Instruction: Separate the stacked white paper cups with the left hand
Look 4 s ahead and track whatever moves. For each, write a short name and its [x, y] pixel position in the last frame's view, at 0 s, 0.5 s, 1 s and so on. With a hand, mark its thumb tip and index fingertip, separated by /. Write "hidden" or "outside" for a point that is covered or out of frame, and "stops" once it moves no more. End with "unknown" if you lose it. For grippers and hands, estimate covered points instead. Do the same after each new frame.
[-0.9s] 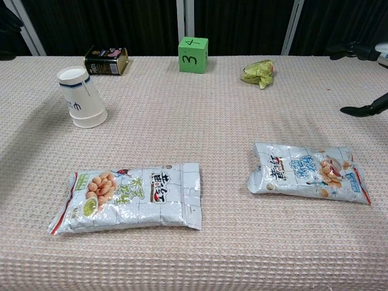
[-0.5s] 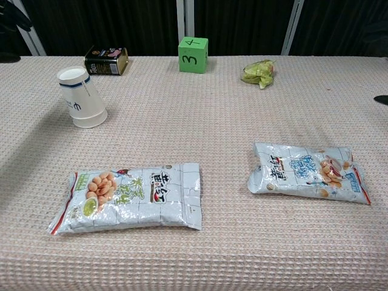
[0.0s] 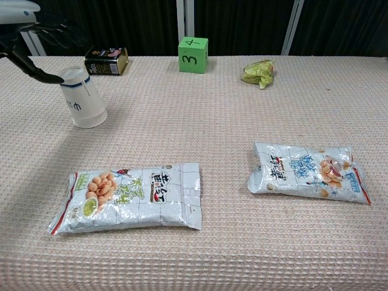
white paper cup: [82, 93] [82, 93] [82, 93] [81, 92] [73, 71] [113, 59] [125, 85] [123, 102] [121, 104]
left robot hand: [64, 81]/[87, 42] [70, 87]/[89, 65] [70, 86]/[89, 68] [69, 84]/[85, 67] [61, 61]/[74, 41] [101, 49]/[117, 27] [116, 76]/[133, 59] [116, 95]/[132, 79] [114, 97]/[132, 73]

